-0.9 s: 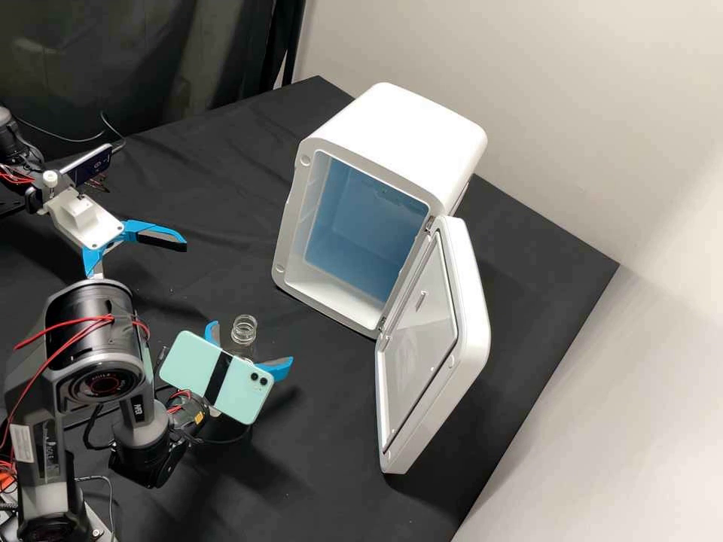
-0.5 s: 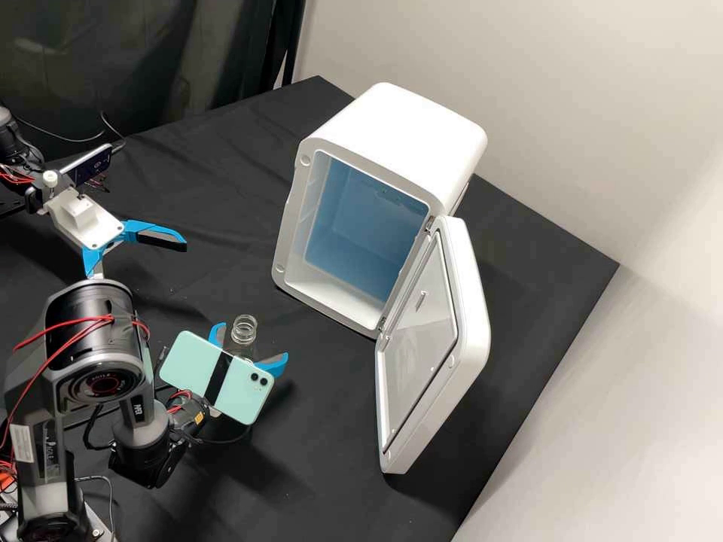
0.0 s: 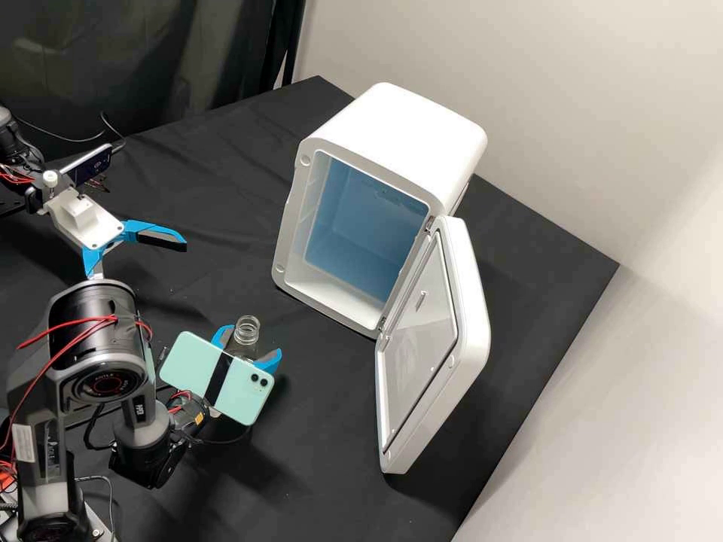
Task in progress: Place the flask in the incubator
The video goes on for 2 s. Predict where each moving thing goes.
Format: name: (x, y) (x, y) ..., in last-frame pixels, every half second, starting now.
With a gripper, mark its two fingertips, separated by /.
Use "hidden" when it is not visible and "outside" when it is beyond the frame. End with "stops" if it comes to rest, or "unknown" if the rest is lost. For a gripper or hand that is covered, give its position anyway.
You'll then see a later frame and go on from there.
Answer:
robot's left gripper: (106, 295)/(180, 240) (103, 297)/(178, 242) (141, 282)/(202, 225) (162, 275)/(215, 218) (162, 275)/(215, 218)
robot's right gripper: (256, 367) (256, 367) (254, 367) (257, 370) (285, 381)

